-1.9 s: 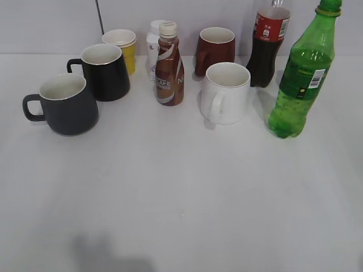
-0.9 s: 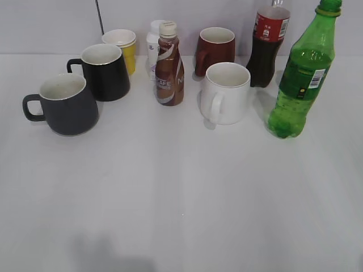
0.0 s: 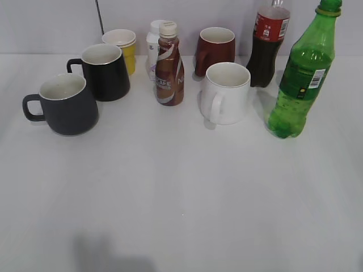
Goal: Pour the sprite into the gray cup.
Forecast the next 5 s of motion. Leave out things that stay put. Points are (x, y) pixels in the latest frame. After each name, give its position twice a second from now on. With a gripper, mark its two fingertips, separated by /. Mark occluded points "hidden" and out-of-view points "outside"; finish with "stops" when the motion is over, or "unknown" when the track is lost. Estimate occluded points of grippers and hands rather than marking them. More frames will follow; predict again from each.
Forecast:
gray mug: (66, 104) (66, 104) (66, 104) (58, 91) (50, 77) (40, 62) (32, 57) (32, 58) (39, 62) (95, 86) (153, 88)
green Sprite bottle: (303, 75) (303, 75) (303, 75) (303, 75) (303, 75) (303, 75) (303, 75) (303, 75) (303, 75) (296, 55) (249, 15)
robot's left gripper: outside outside outside/(18, 117) (15, 105)/(34, 109) (31, 95)/(34, 96) (6, 48)/(8, 49) outside outside outside (71, 62)/(73, 64) (128, 48)/(130, 50)
robot's right gripper: outside outside outside outside outside outside outside (309, 122)/(344, 119) (274, 106)/(307, 101) (271, 84)/(291, 75) (250, 45)/(263, 21)

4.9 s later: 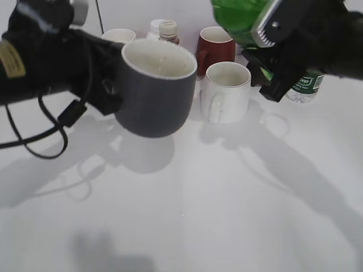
gray mug: (153, 88) (157, 89) (161, 90) (161, 94) (162, 91) (150, 75) (127, 53) (108, 88) (98, 117) (98, 120) (99, 121)
green Sprite bottle: (249, 15) (248, 17) (247, 19) (250, 15) (248, 15) (257, 22) (273, 31) (291, 39) (302, 47) (302, 53) (303, 64)
robot's left gripper: (126, 53)/(129, 55) (127, 52)/(129, 54) (135, 55)/(137, 57) (135, 60)/(137, 62) (135, 59)/(137, 61) (135, 41)/(138, 43) (97, 26)/(100, 27) (67, 96)/(70, 97) (68, 106)/(70, 107) (56, 108)/(68, 111) (38, 110)/(52, 113)
robot's right gripper: (248, 50)/(263, 27) (255, 35)/(260, 6) (257, 16)/outside (261, 1)/outside (259, 20)/outside (253, 31)/(268, 6) (245, 48)/(265, 39) (272, 64)/(292, 60) (272, 64)/(292, 59) (272, 64)/(292, 59) (274, 85)/(294, 81)

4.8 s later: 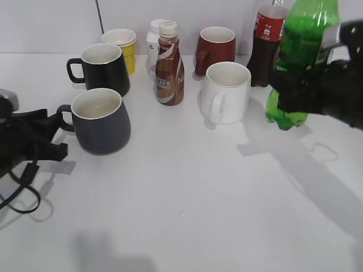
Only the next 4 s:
green Sprite bottle: (303, 56) (304, 75) (304, 89) stops
robot's left gripper: (45, 115)/(59, 118) (31, 95)/(45, 98) (27, 86)/(42, 89) (19, 74)/(34, 78) outside outside stops
robot's right gripper: (273, 76)/(294, 71) (273, 110)/(293, 106) (266, 127)/(300, 118) (291, 57)/(335, 44) outside stops

